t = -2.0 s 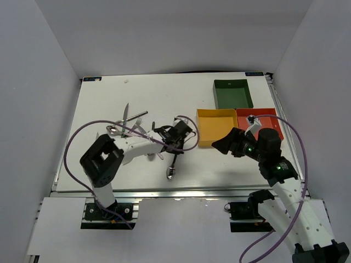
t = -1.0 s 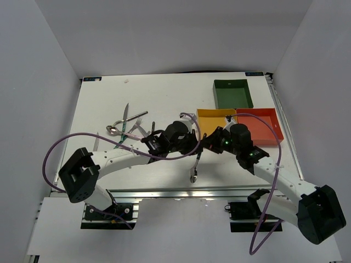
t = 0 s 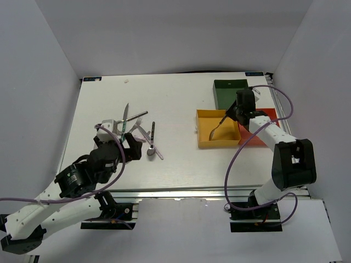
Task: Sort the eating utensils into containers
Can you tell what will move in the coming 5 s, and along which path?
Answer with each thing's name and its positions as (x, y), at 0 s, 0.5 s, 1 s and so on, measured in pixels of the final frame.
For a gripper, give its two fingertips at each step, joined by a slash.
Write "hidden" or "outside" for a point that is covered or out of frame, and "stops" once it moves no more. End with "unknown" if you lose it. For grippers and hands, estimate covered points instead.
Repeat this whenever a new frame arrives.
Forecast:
dark-handled spoon: (152, 139) (152, 139) (152, 139) (152, 139) (151, 140) (155, 142) (179, 122) (195, 116) (205, 121) (214, 126) (214, 126)
robot's left gripper: (121, 143)/(141, 142) (114, 142)/(134, 140) (113, 143)/(132, 140) (108, 143)/(127, 139) (108, 143)/(128, 139) (108, 143)/(127, 139) (107, 143)/(126, 139) (108, 143)/(127, 138) (108, 143)/(127, 138) (108, 143)/(127, 138) (105, 144)/(124, 138)
robot's right gripper: (227, 112)/(228, 112) (226, 110)/(226, 110) (215, 103)/(228, 112) (154, 111)/(169, 111) (151, 133)/(159, 132) (156, 136)/(156, 136) (170, 123)/(171, 123) (221, 113)/(222, 114) (219, 121)/(224, 125) (189, 108)/(203, 112) (133, 147)/(141, 138)

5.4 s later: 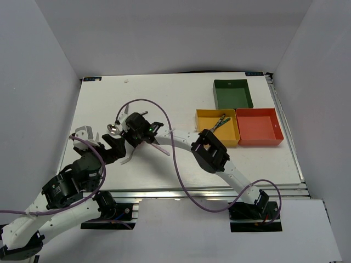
pink-handled spoon: (126, 135) (127, 135) (173, 109) (216, 118) (221, 125) (220, 129) stops
pink-handled knife: (151, 142) (151, 142) (151, 142) (151, 142) (151, 142) (151, 142) (151, 142) (150, 143) (168, 139) (214, 107) (236, 90)
robot's right gripper: (129, 143)/(134, 136) (133, 141)/(134, 140) (174, 117)/(175, 116) (217, 129)/(219, 129) (212, 128)/(213, 129) (207, 122)/(216, 131) (149, 137)/(160, 131) (152, 146)/(153, 146) (181, 120)/(182, 120) (230, 96)/(231, 97) (231, 91)/(235, 94)

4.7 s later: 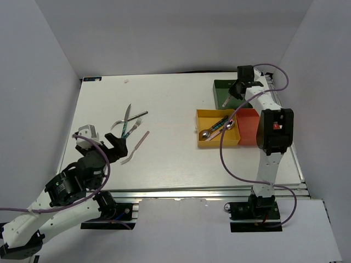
green-handled knife: (126, 123) (126, 123) (126, 123) (126, 123) (126, 123) (125, 122) (135, 119) (161, 117) (176, 116) (200, 104) (232, 89)
robot's left gripper: (105, 144)/(124, 138) (107, 143)/(126, 138) (112, 135)/(132, 129) (115, 120)/(130, 116) (121, 126)/(130, 123) (124, 128)/(126, 127) (145, 115)/(147, 114) (173, 121)/(174, 121) (176, 123)/(178, 123) (143, 120)/(161, 118) (119, 132)/(138, 129)
robot's right gripper: (232, 94)/(232, 94) (229, 90)/(235, 95) (215, 81)/(226, 88) (208, 115)/(220, 118) (207, 119)/(219, 121) (207, 118)/(220, 120) (194, 120)/(203, 123) (179, 111)/(188, 116) (172, 108)/(172, 109) (210, 88)/(210, 88) (245, 77)/(245, 77)

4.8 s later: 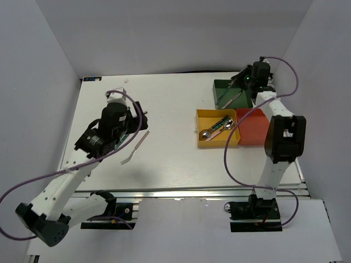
green-handled knife: (230, 88) (236, 90) (232, 98) (232, 99) hidden hidden hidden hidden (232, 99) stops
dark-handled knife: (93, 155) hidden hidden (93, 155) (93, 155) (93, 155) (94, 154) (93, 152) (98, 143) (139, 124) (150, 122)
robot's left gripper: (127, 122)/(146, 118) (117, 133)/(137, 130) (116, 134)/(135, 129) (89, 134)/(104, 123) (89, 163)/(102, 151) (87, 165)/(100, 153) (92, 159)/(98, 154) (95, 154)/(95, 154) (104, 138)/(104, 138) (147, 127)/(148, 127) (158, 126)/(158, 126)
robot's right gripper: (232, 78)/(232, 78) (241, 80)/(241, 80) (234, 82)/(241, 90) (230, 60)/(243, 68) (211, 98)/(224, 103) (207, 101)/(220, 105) (203, 102)/(216, 106) (204, 105)/(216, 108) (184, 118)/(194, 118) (151, 106)/(163, 106) (153, 112)/(155, 112)

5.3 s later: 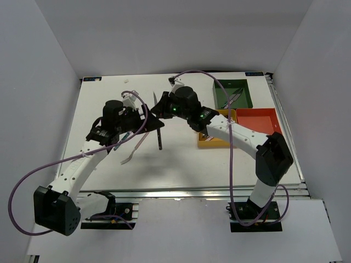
dark-handled knife: (157, 121) (220, 92) (236, 86) (235, 90) (233, 97) stops
pink-handled fork: (135, 148) (135, 148) (135, 148) (135, 148) (135, 148) (135, 148) (135, 148) (146, 152) (168, 139) (219, 119) (257, 117)
robot's left gripper: (152, 126)/(163, 124) (117, 132)/(135, 130) (116, 134)/(134, 131) (116, 133)/(134, 131) (112, 133)/(131, 129) (92, 136)/(111, 127) (90, 137)/(108, 127) (91, 137)/(109, 128) (89, 137)/(108, 128) (90, 137)/(108, 128) (93, 135)/(111, 127)
robot's right gripper: (152, 109)/(152, 109) (238, 72)/(238, 72) (240, 79)/(240, 79) (240, 75)/(242, 77) (235, 66)/(248, 76) (150, 109)/(166, 104) (135, 139)/(151, 136) (149, 138)/(149, 138) (157, 138)/(157, 138) (243, 91)/(243, 91) (267, 114)/(267, 114)

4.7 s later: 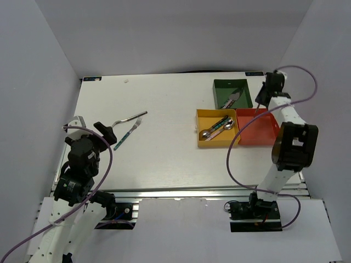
pink-handled fork: (256, 112) (258, 122) (261, 122) (260, 126) (258, 130) (258, 130) (258, 130) (258, 130) (258, 130) (258, 130) hidden
green-handled fork: (128, 134) (128, 134) (128, 134) (128, 134) (128, 134) (128, 134) (131, 134) (152, 140) (180, 138) (197, 134) (242, 116)
robot's left gripper: (91, 136)/(110, 127) (93, 136)/(112, 128) (94, 136)/(112, 128) (96, 136)/(114, 128) (104, 133)/(123, 127) (117, 133)/(133, 130) (132, 134)/(136, 134) (156, 142)/(158, 141) (188, 137)/(189, 136) (186, 136)/(202, 132) (113, 128)/(134, 122)
robot's right gripper: (261, 103)/(261, 103) (266, 119)/(266, 119) (271, 114)/(271, 114) (265, 107)/(270, 112) (254, 95)/(267, 105) (223, 128)/(234, 129) (222, 129)/(231, 129) (211, 140)/(219, 141) (189, 154)/(195, 152) (192, 146)/(192, 146) (245, 127)/(246, 128)

